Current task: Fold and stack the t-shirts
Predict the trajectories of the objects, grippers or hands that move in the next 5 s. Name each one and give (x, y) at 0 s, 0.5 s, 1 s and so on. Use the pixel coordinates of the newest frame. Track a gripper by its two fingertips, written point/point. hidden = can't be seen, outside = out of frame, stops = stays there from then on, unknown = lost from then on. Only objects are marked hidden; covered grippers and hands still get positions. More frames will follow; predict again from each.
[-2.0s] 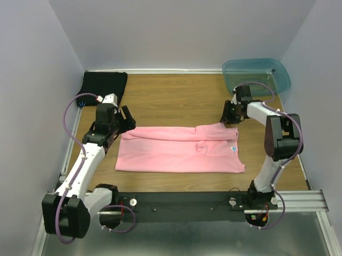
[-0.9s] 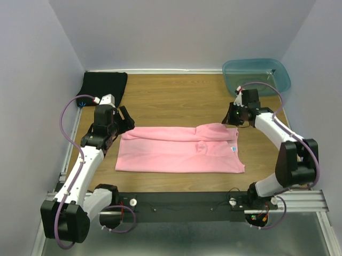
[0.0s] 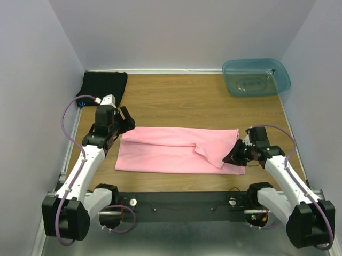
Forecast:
pink t-shirt: (180, 151) (180, 151) (180, 151) (180, 151) (180, 151) (180, 152) (180, 153) (181, 153) (182, 153) (188, 152) (188, 151)
robot's left gripper: (121, 126)/(135, 121) (121, 135)/(135, 128) (123, 146)/(132, 132) (126, 143)/(131, 132) (125, 141)/(129, 134) (122, 137)/(123, 137) (118, 152)/(124, 142) (112, 131)/(119, 121) (123, 150)/(126, 144) (118, 146)/(124, 134) (136, 132)/(150, 126)
robot's right gripper: (223, 160)/(225, 161) (222, 143)/(230, 149) (220, 141)/(229, 146) (219, 144)/(228, 150) (222, 157)/(226, 160) (225, 157)/(227, 159) (227, 154)/(230, 157) (226, 133)/(232, 136) (225, 139)/(229, 142) (233, 137)/(238, 141) (228, 141)/(236, 147)

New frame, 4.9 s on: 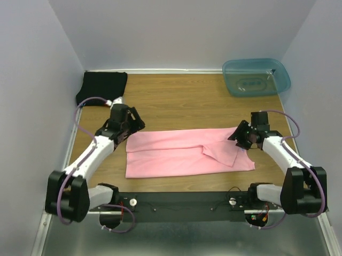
pink t-shirt: (188, 152) (189, 145) (185, 132) (186, 131) (184, 130) (185, 127) stops
robot's left gripper: (132, 130)/(145, 123) (144, 142)/(156, 137) (151, 154)/(162, 148) (153, 159)/(166, 151) (153, 147)/(162, 145) (158, 150)/(166, 148) (158, 155)/(171, 148) (146, 162)/(161, 157) (148, 165)/(163, 161) (149, 165)/(163, 163) (149, 166)/(162, 165)
robot's right gripper: (228, 138)/(236, 144) (225, 135)/(232, 141) (203, 93)/(210, 96) (199, 95)/(207, 97) (202, 114)/(207, 116) (198, 106)/(204, 109) (196, 100)/(204, 103) (201, 145)/(213, 147) (204, 170)/(213, 172) (205, 171)/(207, 172) (204, 171)/(204, 171)

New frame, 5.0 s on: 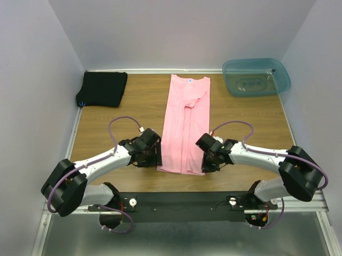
pink t-shirt: (186, 125) (186, 125) (186, 125) (187, 127) (188, 107) (189, 104) stops
robot's left gripper: (149, 166)/(162, 164) (151, 168)/(161, 167) (158, 169)/(164, 169) (162, 167)/(162, 167) (164, 124)/(164, 124) (166, 110)/(166, 110) (167, 106)/(167, 106) (168, 108)/(168, 108) (158, 103)/(173, 101) (172, 116)/(173, 116) (170, 124)/(171, 124)
robot's right gripper: (204, 171)/(204, 171) (204, 171)/(204, 171) (204, 171)/(204, 171) (205, 171)/(205, 171) (208, 132)/(208, 132) (210, 120)/(210, 120) (210, 117)/(210, 117) (209, 117)/(210, 117) (206, 111)/(216, 112) (198, 115)/(200, 115) (202, 102)/(205, 103)

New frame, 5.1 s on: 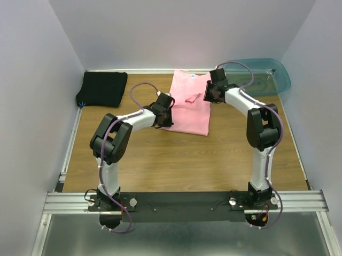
pink t-shirt: (189, 102) (178, 123) stops
robot's left gripper: (170, 126)/(171, 126) (161, 150)/(168, 148) (163, 153)/(163, 153) (158, 155)/(158, 155) (162, 127)/(162, 127) (158, 127)/(158, 127) (147, 123)/(158, 118) (140, 144)/(156, 141) (141, 145)/(157, 142) (141, 145)/(156, 143) (141, 150)/(156, 148)
robot's right gripper: (203, 99)/(207, 100) (195, 129)/(200, 131) (191, 149)/(191, 149) (195, 156)/(195, 156) (187, 126)/(187, 126) (192, 128)/(192, 128) (197, 121)/(199, 122) (192, 142)/(203, 143) (197, 153)/(206, 154) (196, 154)/(202, 154) (196, 154)/(196, 154)

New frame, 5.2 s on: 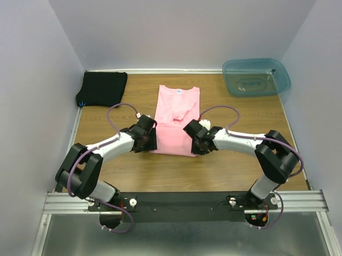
pink t-shirt: (177, 122) (177, 122) (177, 123) (179, 139) (179, 135) (178, 125) (179, 122) (179, 121) (178, 120) (180, 129) (183, 140)
robot's left gripper: (144, 149)/(156, 148) (149, 148)/(158, 148) (156, 148)/(156, 148) (158, 170)/(158, 170) (160, 154)/(160, 154) (156, 132)/(156, 132) (157, 124)/(157, 124) (159, 122)/(159, 122) (158, 121)/(158, 121) (157, 131)/(157, 131) (162, 155)/(162, 155)
robot's right gripper: (196, 154)/(196, 154) (196, 154)/(196, 154) (196, 153)/(196, 153) (207, 168)/(207, 168) (203, 143)/(203, 143) (203, 122)/(203, 122) (202, 116)/(202, 116) (202, 123)/(202, 123) (201, 121)/(201, 121) (202, 129)/(202, 129) (210, 152)/(210, 152)

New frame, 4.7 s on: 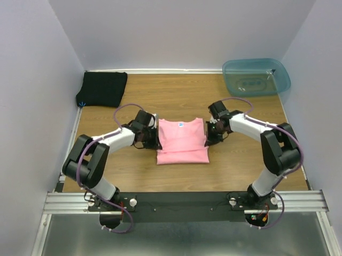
pink t-shirt: (182, 142) (183, 138) (183, 134) (183, 133) (181, 131) (184, 130) (188, 128) (190, 127) stops
robot's left gripper: (161, 148)/(161, 148) (161, 145)/(161, 145) (160, 141)/(160, 141) (159, 139)/(159, 139) (158, 129)/(158, 129) (162, 122)/(162, 122) (169, 118)/(169, 118) (169, 120)/(172, 120) (159, 109)/(169, 108) (173, 127)/(173, 127) (173, 132)/(173, 132)
robot's right gripper: (206, 146)/(206, 146) (211, 139)/(211, 139) (213, 138)/(213, 138) (212, 130)/(212, 130) (206, 127)/(206, 127) (208, 129)/(208, 129) (214, 130)/(214, 130) (214, 133)/(216, 133) (206, 118)/(214, 118) (190, 133)/(192, 133) (192, 126)/(194, 126)

